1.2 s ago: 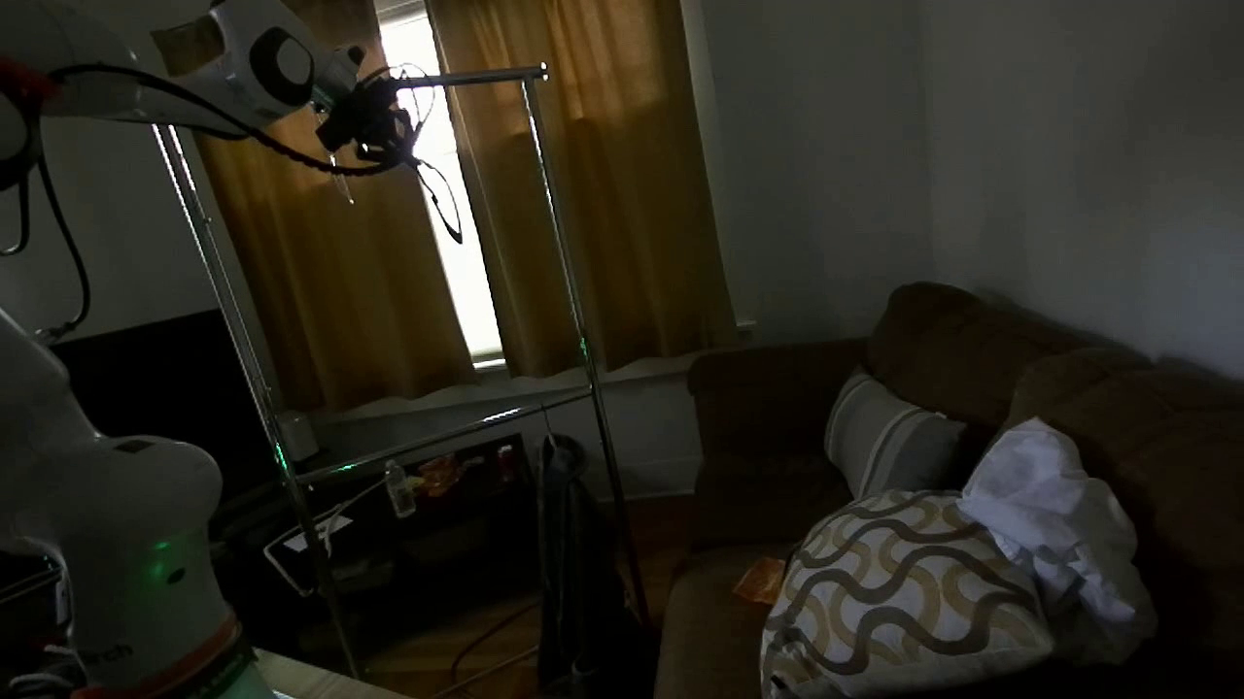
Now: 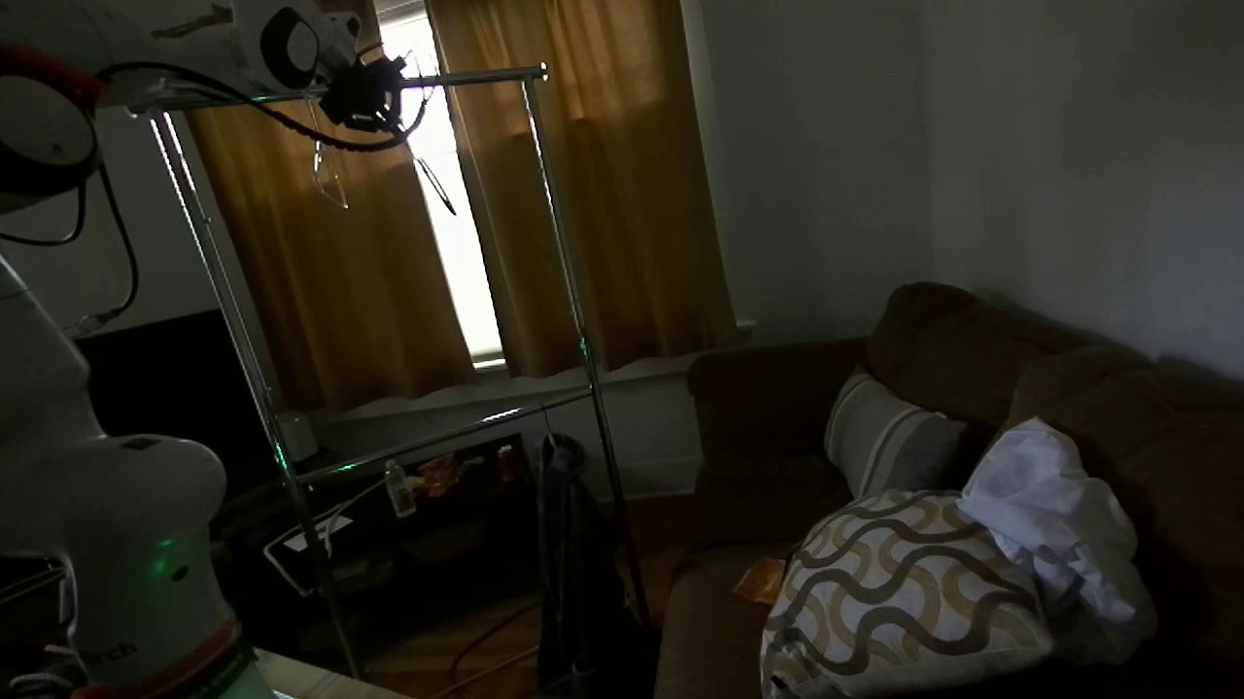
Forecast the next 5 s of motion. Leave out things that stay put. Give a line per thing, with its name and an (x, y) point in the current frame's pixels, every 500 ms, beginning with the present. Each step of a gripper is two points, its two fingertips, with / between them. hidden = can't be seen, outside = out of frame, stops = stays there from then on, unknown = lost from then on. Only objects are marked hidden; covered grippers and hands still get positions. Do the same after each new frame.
dark clothes hanger: (424, 151) (421, 144) (420, 138) (420, 138) (410, 137) (401, 137) (417, 150) (409, 132) (408, 135) (415, 141) (422, 148)

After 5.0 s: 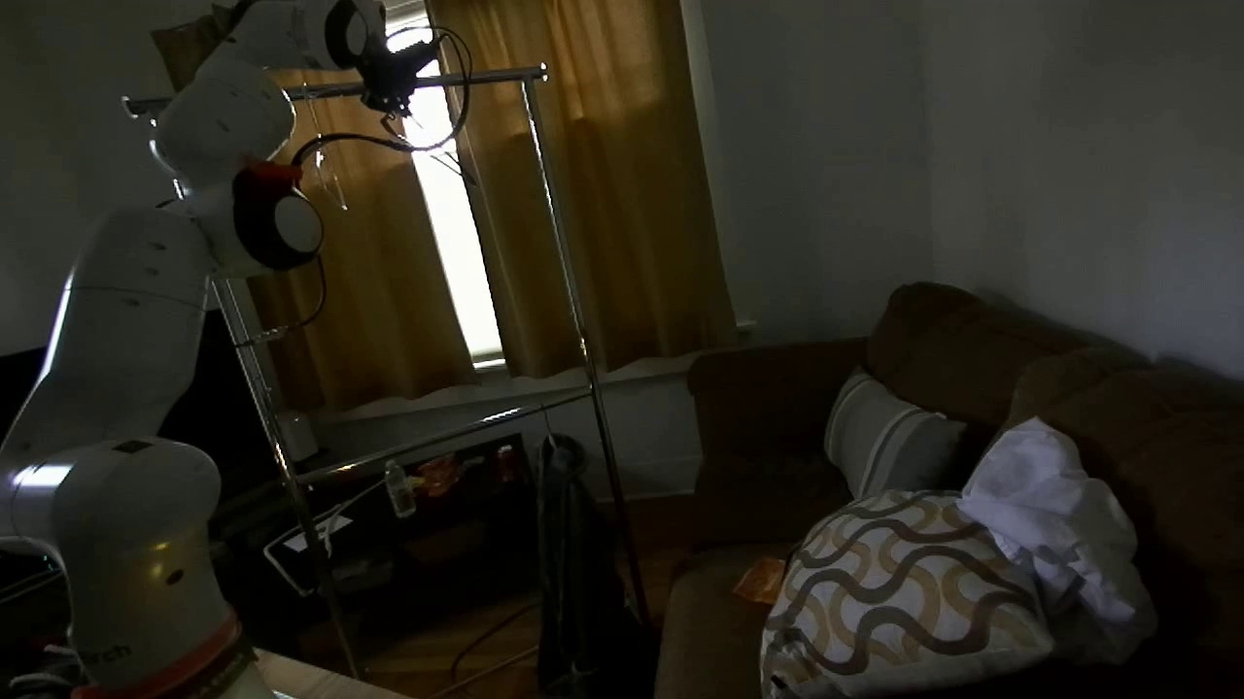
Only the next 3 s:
gripper: (412, 115)/(410, 117) (412, 125)/(410, 127) (416, 119)/(399, 131) (415, 108)/(381, 129) (398, 94)/(362, 116) (376, 76)/(338, 99) (339, 61)/(292, 81)

